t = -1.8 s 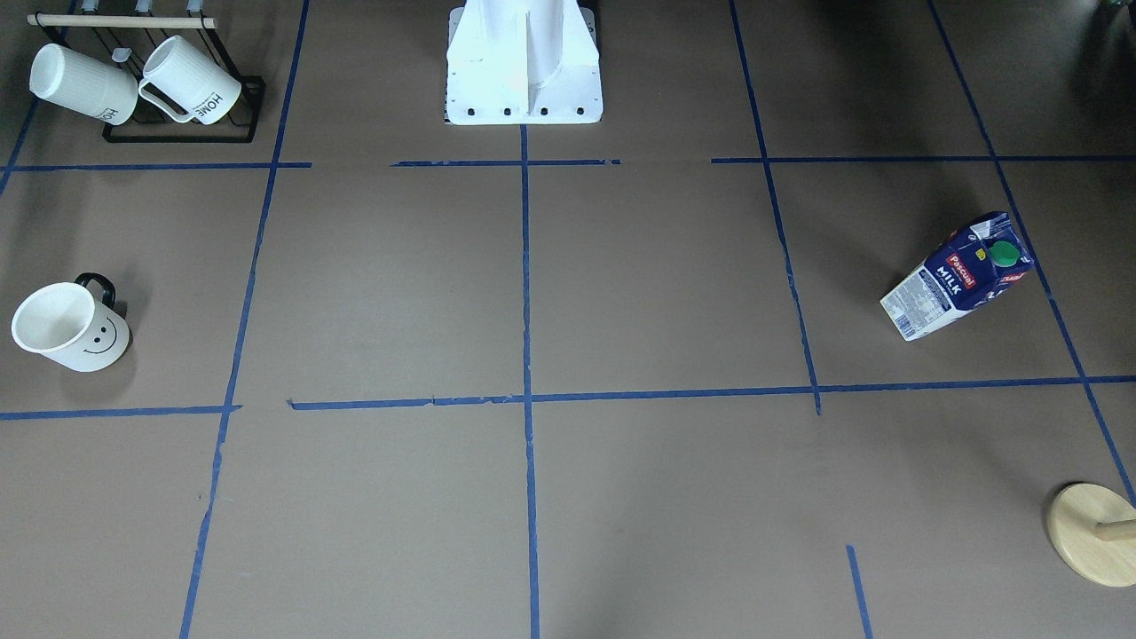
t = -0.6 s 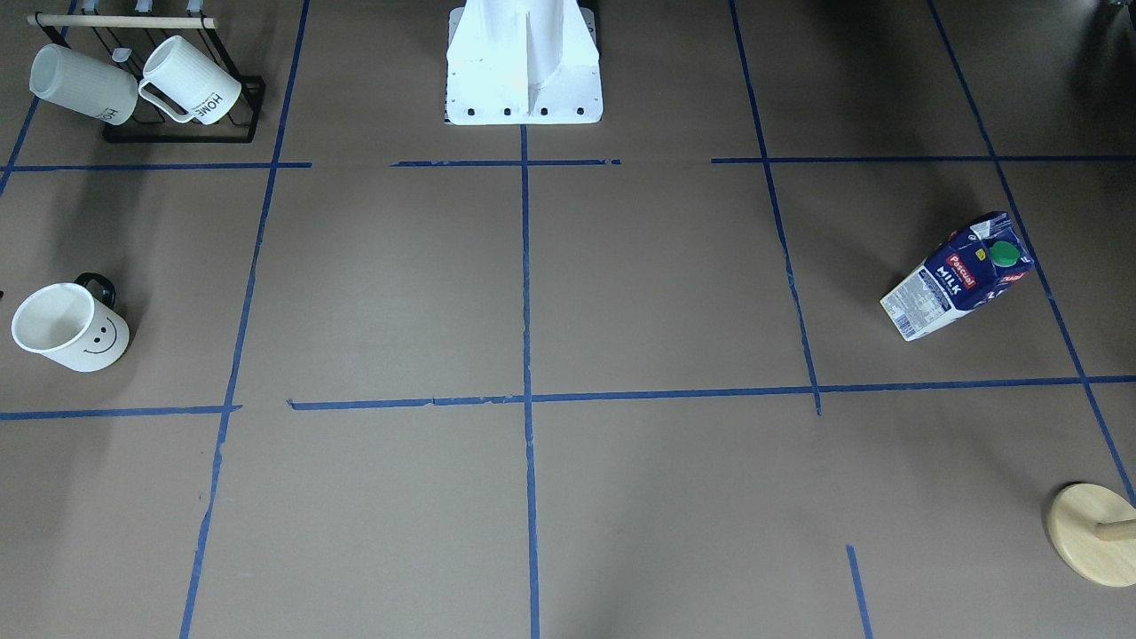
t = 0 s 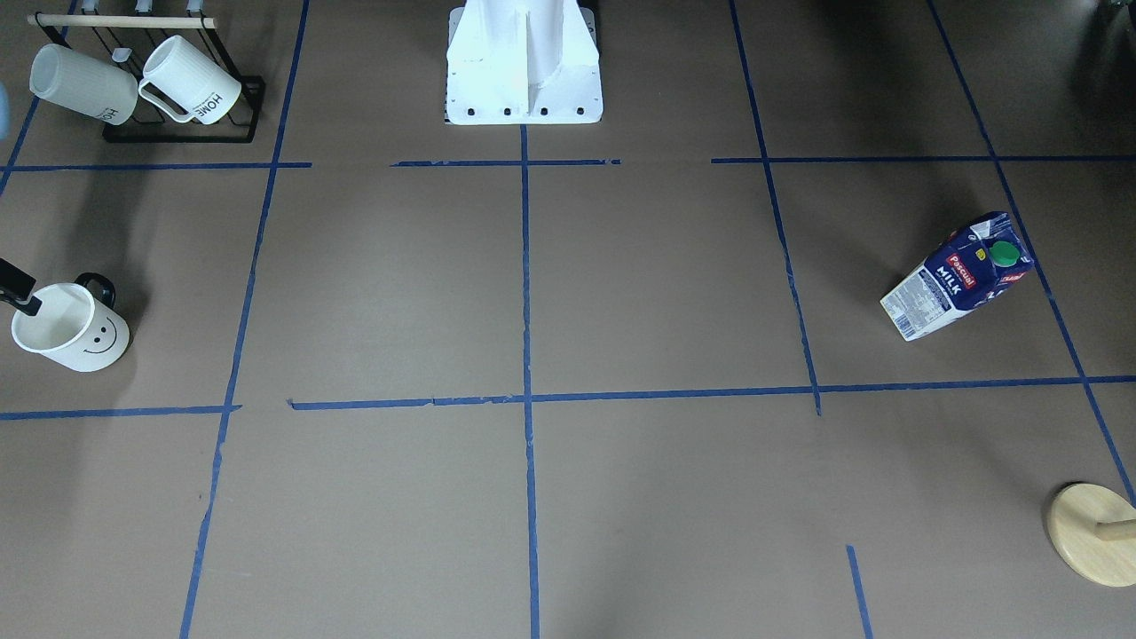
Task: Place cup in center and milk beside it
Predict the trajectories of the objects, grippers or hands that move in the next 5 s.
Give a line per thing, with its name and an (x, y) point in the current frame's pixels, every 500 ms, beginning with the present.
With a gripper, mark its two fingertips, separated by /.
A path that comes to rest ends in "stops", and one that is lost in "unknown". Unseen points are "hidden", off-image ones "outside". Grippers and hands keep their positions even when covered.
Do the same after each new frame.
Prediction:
white smiley mug with black handle: (71, 325) (71, 325) (73, 325) (81, 325) (239, 341) (385, 353) (467, 353) (491, 353) stops
robot's right gripper: (31, 318)/outside (57, 322)/outside (57, 329)/(22, 328) (65, 347)/(61, 347) (191, 372)/(187, 372) (375, 355)/(371, 354) (449, 353)/(445, 353) (469, 357)/(466, 356) (481, 357)/(462, 351) (472, 369)/(405, 352) (282, 385)/(195, 378)

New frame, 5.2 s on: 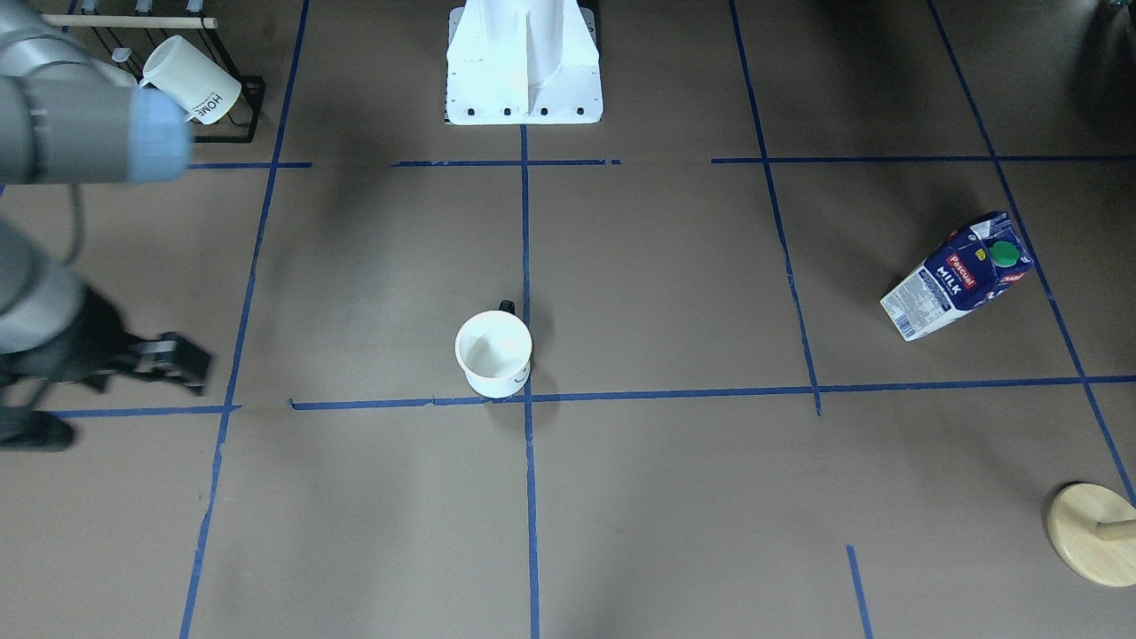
blue and white milk carton: (957, 277) (957, 277) (957, 277) (957, 277) (957, 277) (950, 280) (938, 287) (922, 293) (796, 303) (670, 314) (574, 320)
robot's left gripper: outside outside outside/(1125, 230) (1082, 231)/(1022, 237) (1035, 233)/(977, 245) (1017, 238)/(958, 250) (1007, 245)/(956, 256) (965, 268)/(937, 272) (841, 280)/(808, 282) (653, 293)/(618, 294) (588, 297)/(555, 298)
robot's right gripper: (180, 393)/(87, 393) outside outside outside stops

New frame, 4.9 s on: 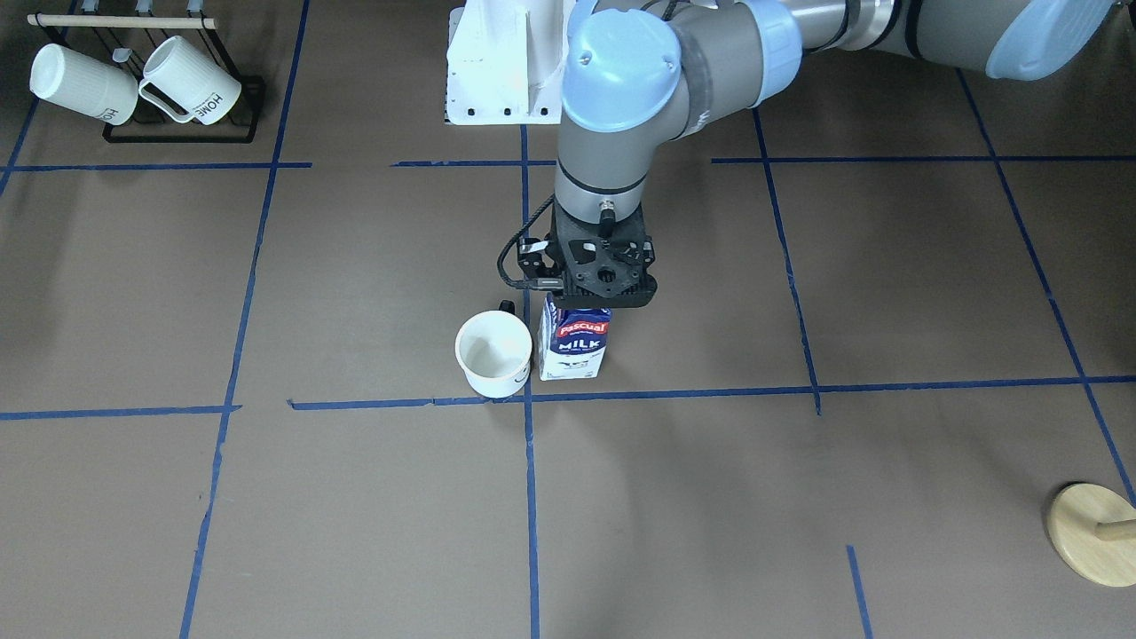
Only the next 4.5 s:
robot's left gripper: (594, 298)/(561, 299) (585, 297)/(551, 299) (606, 294)/(536, 296) (709, 302)/(628, 299) (1006, 319)/(922, 301) outside outside outside stops

